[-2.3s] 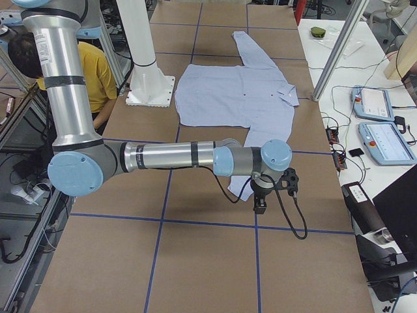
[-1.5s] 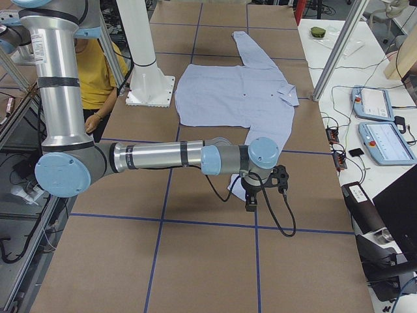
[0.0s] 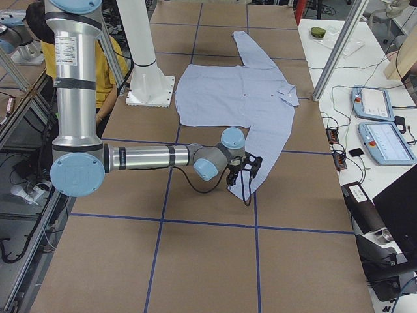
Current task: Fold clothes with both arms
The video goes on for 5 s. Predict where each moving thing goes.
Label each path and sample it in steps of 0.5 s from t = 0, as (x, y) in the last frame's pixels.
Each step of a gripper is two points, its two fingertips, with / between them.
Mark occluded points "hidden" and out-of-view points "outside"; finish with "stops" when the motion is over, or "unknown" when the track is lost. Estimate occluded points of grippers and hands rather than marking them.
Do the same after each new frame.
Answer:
light blue shirt: (244, 103) (244, 103) (244, 103) (244, 102) (244, 100) (243, 98) (240, 95) (238, 92) stops
robot's right gripper: (242, 167)/(234, 183) (238, 174)/(230, 188) (235, 180)/(228, 192) (233, 185)/(231, 188) (238, 164)/(238, 164) (249, 120)/(249, 120) (255, 86)/(255, 86) (256, 70)/(256, 70) (254, 68)/(254, 68) (250, 65)/(250, 65) (248, 65)/(248, 65)

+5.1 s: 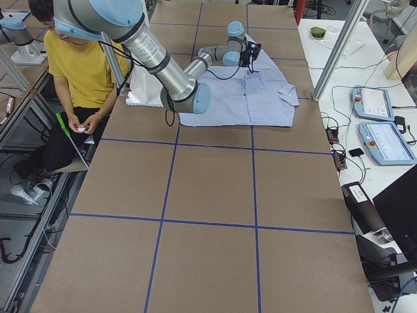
robot's left gripper: (239, 1)/(237, 5) (241, 11)/(239, 15) (242, 20)/(242, 25) (237, 29)/(238, 33) (234, 29)/(235, 33) (233, 30)/(234, 34) (233, 31)/(234, 34) (234, 32)/(234, 35) (235, 34)/(235, 34) (245, 32)/(245, 32) (254, 52)/(254, 52)
robot's right gripper: (248, 65)/(248, 66) (249, 56)/(244, 67) (250, 65)/(243, 78) (252, 71)/(244, 85) (253, 72)/(245, 86) (253, 72)/(245, 86) (252, 73)/(244, 87) (252, 73)/(243, 87) (251, 74)/(243, 88) (254, 74)/(246, 88) (261, 90)/(253, 105)

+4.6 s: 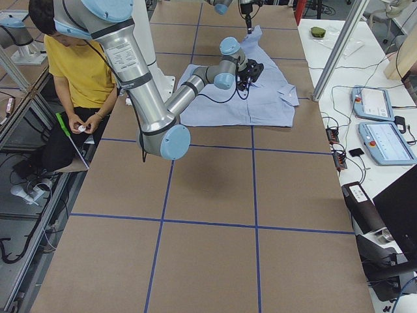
robot's left gripper: (250, 35)/(250, 35) (254, 60)/(254, 60) (248, 82)/(248, 82) (243, 90)/(243, 90) (238, 84)/(241, 86) (232, 70)/(235, 72) (235, 65)/(237, 68) stops
robot's right gripper: (256, 76)/(248, 90) (263, 96)/(255, 112) (263, 110)/(256, 126) (263, 112)/(255, 128) (256, 107)/(248, 123) (225, 100)/(216, 114) (195, 107)/(186, 118) (187, 113)/(178, 122) (186, 117)/(179, 125) (185, 120)/(180, 125) (183, 123)/(183, 123)

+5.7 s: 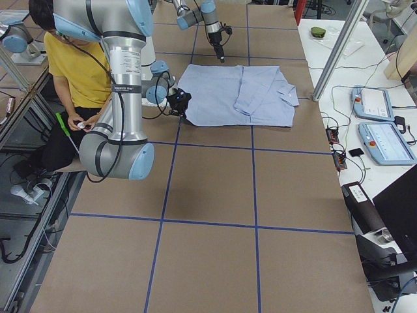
light blue shirt: (235, 96) (235, 96) (235, 96) (235, 96) (235, 96) (235, 96) (235, 95) (236, 93) (241, 92) (251, 92) (258, 92)
robot's left gripper: (219, 60)/(222, 63) (202, 60)/(206, 66) (195, 62)/(199, 67) (193, 63)/(196, 68) (191, 63)/(194, 68) (190, 66)/(191, 68) (190, 65)/(190, 65) (187, 59)/(187, 59) (201, 49)/(201, 49) (229, 40)/(229, 40) (247, 42)/(247, 42)
robot's right gripper: (185, 118)/(185, 118) (185, 118)/(185, 118) (185, 118)/(185, 118) (185, 118)/(185, 118) (185, 118)/(185, 118) (185, 118)/(185, 118) (185, 118)/(185, 118) (185, 110)/(185, 110) (196, 101)/(196, 101) (229, 95)/(229, 95) (252, 98)/(252, 98)

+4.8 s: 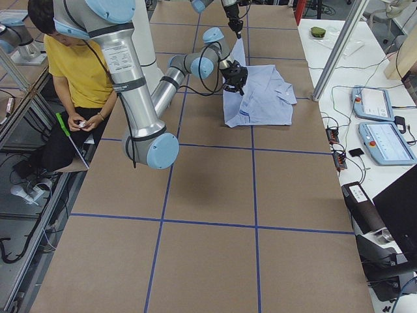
light blue shirt: (257, 92) (259, 93) (261, 94) (263, 94) (264, 94) (264, 94) (264, 94) (263, 94) (261, 96) (259, 97) (250, 100)
robot's left gripper: (240, 39)/(240, 39) (255, 49)/(255, 49) (267, 59)/(267, 59) (275, 61)/(275, 61) (274, 57)/(279, 61) (273, 50)/(277, 53) (271, 47)/(276, 50) stops
robot's right gripper: (244, 95)/(244, 95) (262, 105)/(262, 105) (276, 113)/(276, 113) (283, 120)/(283, 120) (291, 115)/(283, 123) (273, 112)/(264, 120) (245, 115)/(236, 124) (241, 116)/(232, 124) (239, 118)/(234, 122) (236, 117)/(236, 117) (209, 111)/(209, 111)

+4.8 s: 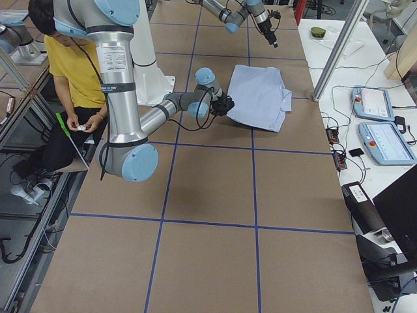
light blue shirt: (258, 98) (240, 103) (222, 108) (206, 113) (206, 113) (206, 113) (210, 110) (213, 107) (217, 104) (227, 100) (232, 97)
robot's left gripper: (271, 45)/(276, 48) (267, 45)/(271, 47) (250, 51)/(255, 52) (227, 62)/(232, 62) (217, 71)/(222, 72) (216, 76)/(220, 77) (217, 78)/(219, 79) (220, 76)/(220, 76) (246, 71)/(246, 71) (268, 68)/(270, 70) (267, 63)/(271, 65)
robot's right gripper: (225, 114)/(225, 114) (182, 105)/(182, 105) (161, 101)/(156, 103) (204, 97)/(190, 105) (232, 100)/(219, 110) (233, 102)/(220, 112) (234, 105)/(220, 115) (234, 106)/(221, 116) (234, 107)/(221, 116) (236, 102)/(224, 114) (228, 99)/(217, 110)

